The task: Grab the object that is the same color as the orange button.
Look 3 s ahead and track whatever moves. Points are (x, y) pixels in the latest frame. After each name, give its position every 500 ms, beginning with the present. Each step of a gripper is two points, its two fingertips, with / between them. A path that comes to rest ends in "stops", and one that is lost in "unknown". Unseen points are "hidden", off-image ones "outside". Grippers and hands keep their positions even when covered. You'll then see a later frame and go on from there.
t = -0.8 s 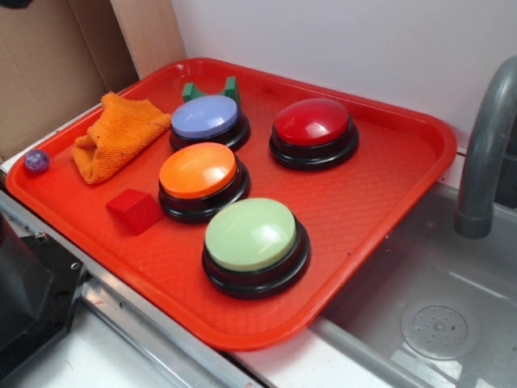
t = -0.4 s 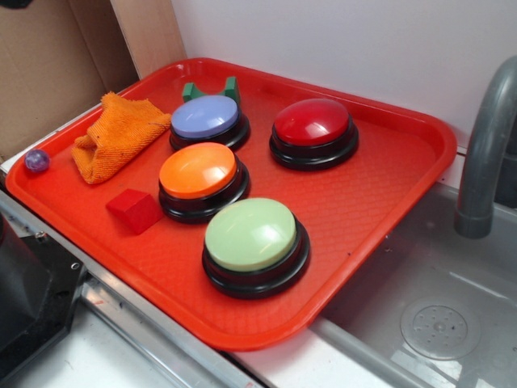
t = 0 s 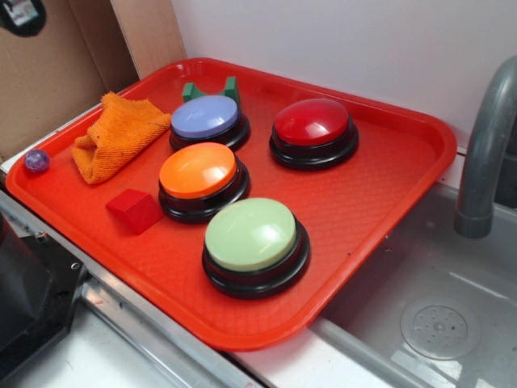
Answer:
orange cloth: (118, 136) (118, 136) (118, 136) (120, 133) (121, 132) (119, 129) (111, 115)
robot's right gripper: outside/(36, 29) (30, 45)/(66, 65) (69, 97)/(105, 113) (98, 142)/(132, 158) (104, 146)/(131, 157) (104, 146)/(123, 154) (98, 133)/(113, 138)

